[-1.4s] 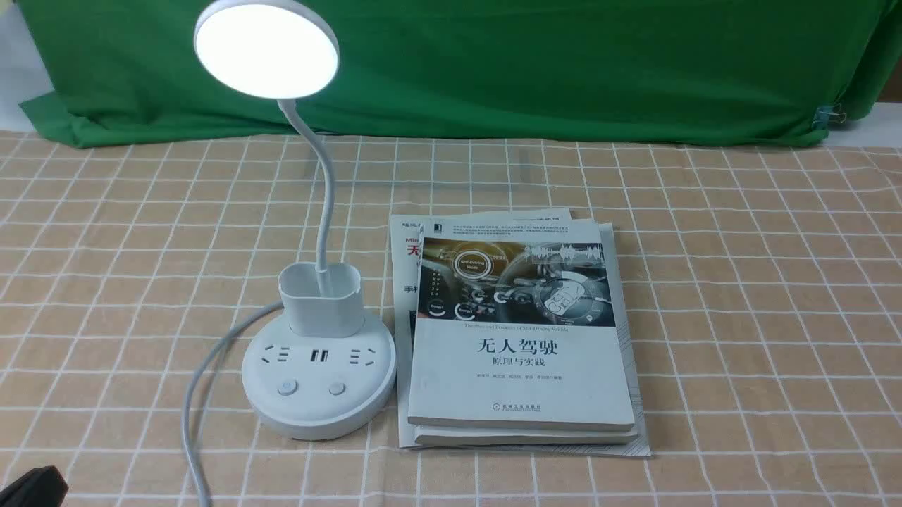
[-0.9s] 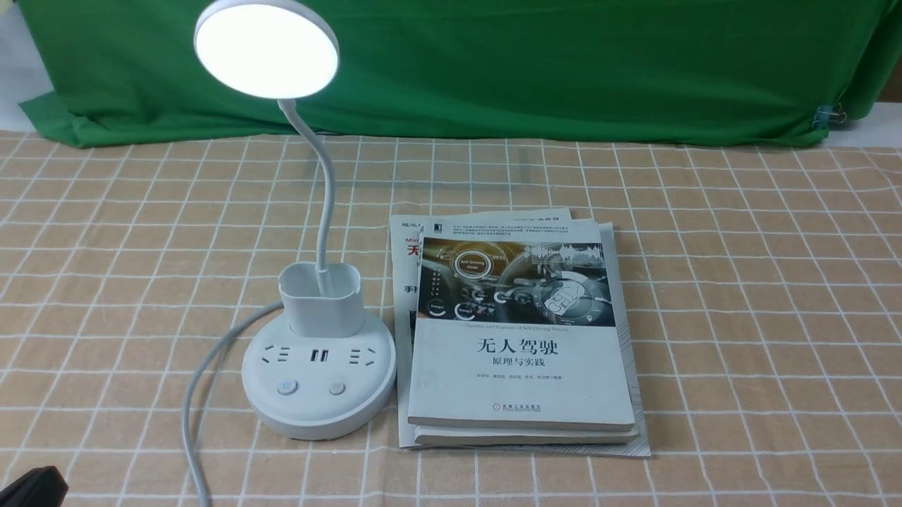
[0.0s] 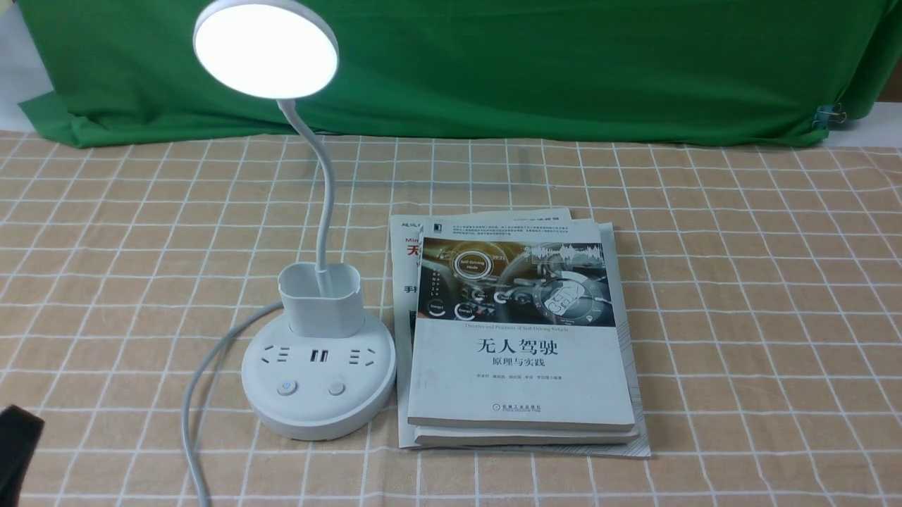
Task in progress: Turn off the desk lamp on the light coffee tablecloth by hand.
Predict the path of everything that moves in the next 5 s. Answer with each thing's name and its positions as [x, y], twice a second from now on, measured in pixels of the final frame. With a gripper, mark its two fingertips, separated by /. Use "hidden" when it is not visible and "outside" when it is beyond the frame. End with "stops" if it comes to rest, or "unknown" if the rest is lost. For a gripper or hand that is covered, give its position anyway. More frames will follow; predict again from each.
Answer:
robot's left gripper: [6, 425]/[6, 425] [35, 391]/[36, 391] [161, 414]/[162, 414] [300, 402]/[300, 402] [350, 400]/[351, 401] [344, 395]/[344, 395] [344, 386]/[344, 386] [349, 396]/[350, 397] [349, 376]/[349, 377] [288, 399]/[288, 399] [170, 419]/[170, 419]

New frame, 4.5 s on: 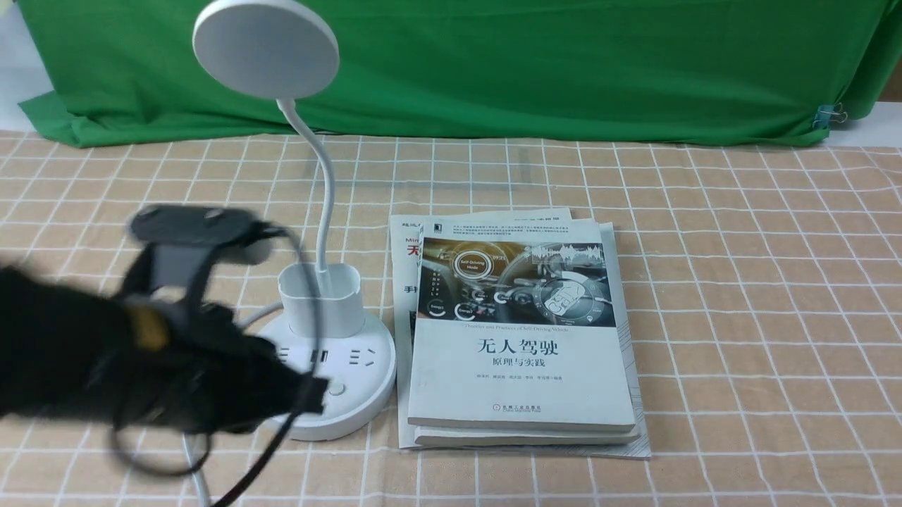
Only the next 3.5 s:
robot's left gripper: [288, 399]/[288, 399] [170, 419]/[170, 419] [161, 417]/[163, 418] [75, 418]/[77, 418] [19, 490]/[21, 490] stops

